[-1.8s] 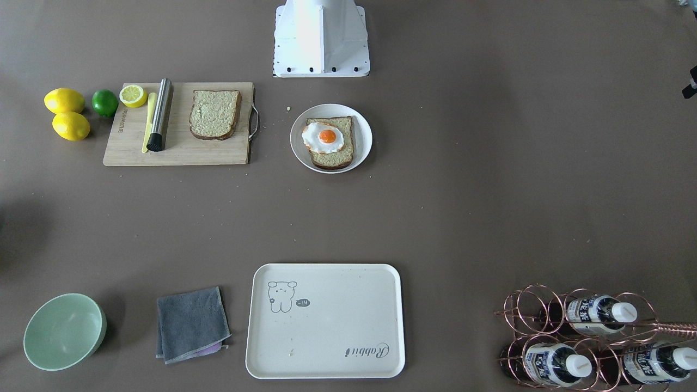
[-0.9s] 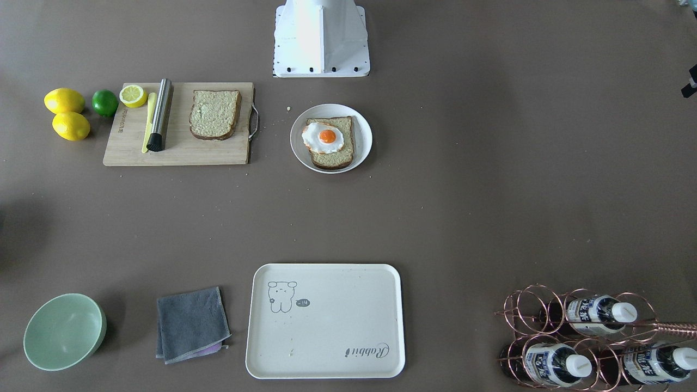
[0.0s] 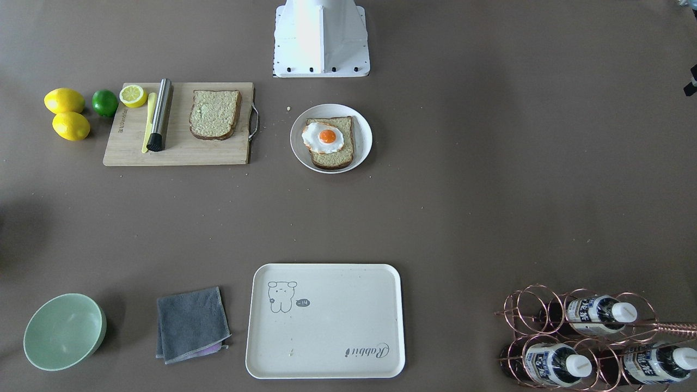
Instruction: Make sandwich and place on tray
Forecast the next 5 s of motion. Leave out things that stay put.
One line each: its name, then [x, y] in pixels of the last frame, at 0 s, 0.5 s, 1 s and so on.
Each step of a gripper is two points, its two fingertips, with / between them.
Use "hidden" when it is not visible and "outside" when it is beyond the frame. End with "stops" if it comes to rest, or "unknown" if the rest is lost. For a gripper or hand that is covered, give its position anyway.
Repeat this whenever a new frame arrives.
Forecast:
robot's left gripper: outside/[687, 93] outside/[686, 93] outside/[686, 94] outside/[686, 94] outside/[687, 95] outside/[687, 95] outside/[687, 96] outside/[685, 97] outside/[683, 100] outside/[679, 102] outside/[673, 104]
robot's right gripper: outside outside outside outside outside outside outside [28, 121]/outside [93, 121]/[56, 126] [148, 113]/[113, 117] [184, 104]/[151, 108]

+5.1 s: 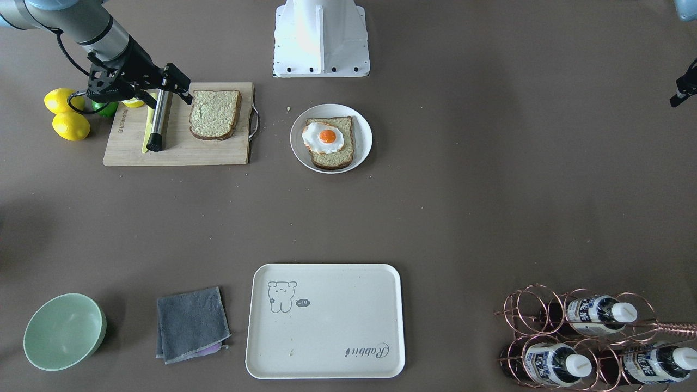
robot's right gripper: [191, 103]/[158, 107] [203, 103]/[172, 106] [210, 111]/[180, 114] [209, 114]/[183, 117] [206, 116]/[187, 117] [204, 116]/[189, 117] [203, 116]/[191, 117] [198, 117]/[196, 117] [199, 116]/[197, 116] [201, 116]/[199, 116] [204, 113]/[202, 113]

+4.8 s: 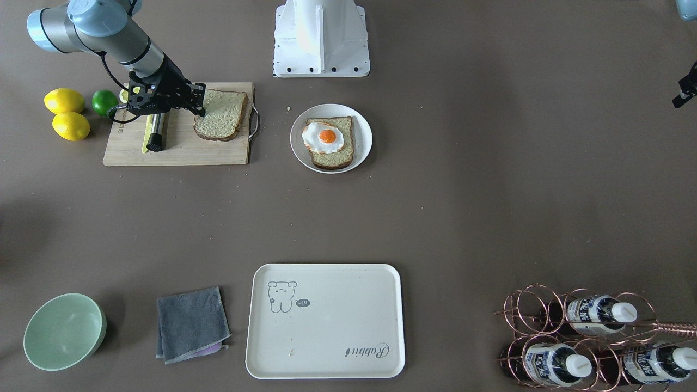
plain bread slice: [220, 114] [224, 110] [231, 107] [240, 104] [249, 103] [263, 105] [274, 109] [285, 113] [296, 117] [300, 119] [311, 125]
robot's right gripper: [203, 114]/[201, 115] [208, 107]/[206, 108] [211, 104]/[209, 104] [219, 102]/[217, 102] [233, 101]/[231, 101] [246, 103]/[244, 104] [256, 107]/[254, 108] [266, 112]/[264, 113] [280, 116]/[278, 117] [291, 121]/[289, 122] [300, 126]/[298, 127]

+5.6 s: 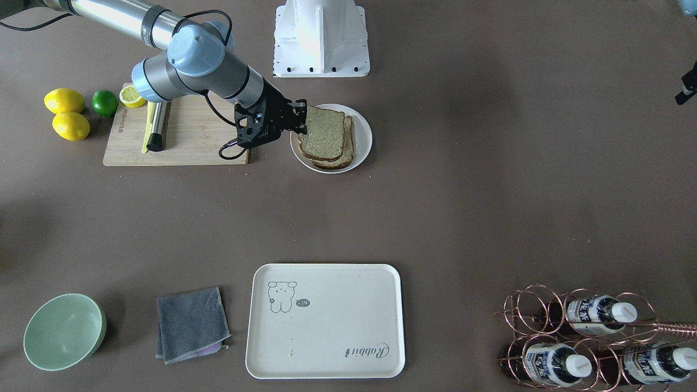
robot's left gripper: outside/[679, 102] outside/[679, 101] outside/[679, 101] outside/[678, 100] outside/[678, 99] outside/[677, 99] outside/[660, 95] [634, 108]/[596, 97] [573, 110]/[538, 99] [502, 113]/[468, 104] [457, 113]/[423, 105]
robot's right gripper: [305, 132]/[303, 133] [307, 136]/[305, 136] [309, 133]/[307, 134] [314, 131]/[312, 132] [317, 130]/[308, 133] [323, 125]/[295, 135] [306, 129]/[275, 140] [253, 143]/[222, 152] [196, 157]/[165, 166] [143, 162]/[112, 172] [99, 162]/[67, 172]

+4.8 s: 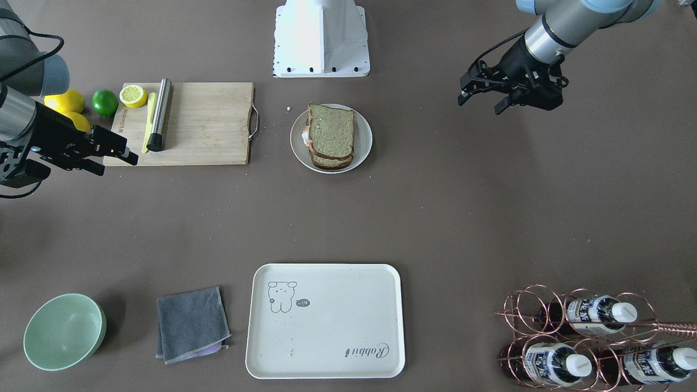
robot's left gripper: [472, 111]/[438, 102] [431, 118]/[398, 110] [403, 121]/[371, 115] [391, 124]/[360, 119] [383, 131]/[355, 127] [380, 136]/[355, 133] [379, 138]/[357, 135] [376, 139]/[359, 138] [374, 141]/[358, 139] [367, 141]/[364, 141] [367, 140]/[366, 140]
robot's right gripper: [116, 162]/[84, 173] [77, 161]/[44, 171] [50, 158]/[15, 168] [21, 152]/outside [6, 146]/outside [6, 144]/outside stops

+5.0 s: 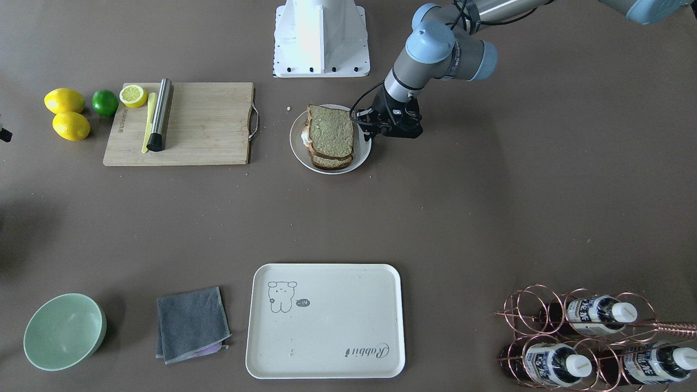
plain bread slice: [330, 132] [326, 133] [323, 132] [321, 129] [323, 147] [326, 177] [328, 223] [330, 270] [331, 309] [329, 313] [328, 317]
white round plate: [330, 139] [328, 140] [325, 139] [322, 136] [324, 153] [328, 183] [331, 229] [333, 274] [335, 312] [332, 317] [329, 321]
bread slice with dark crust: [330, 143] [327, 144] [324, 144] [322, 141] [324, 158] [328, 188] [330, 233] [332, 277] [333, 315] [331, 320] [329, 323]
fried egg: [321, 137] [318, 139] [316, 138] [313, 136] [315, 153] [318, 182] [320, 227] [322, 272] [323, 310] [320, 315] [318, 319]
robot's left gripper: [367, 141]/[366, 141] [364, 139]/[363, 139] [362, 137]/[361, 137] [361, 135]/[360, 134] [370, 155]/[369, 155] [372, 207]/[371, 207] [379, 268]/[378, 268] [381, 296]/[380, 297] [378, 305]/[377, 306] [373, 304]/[372, 305] [382, 307]/[372, 308]
robot's right gripper: [9, 140]/outside [9, 140]/outside [7, 139]/outside outside outside outside outside stops

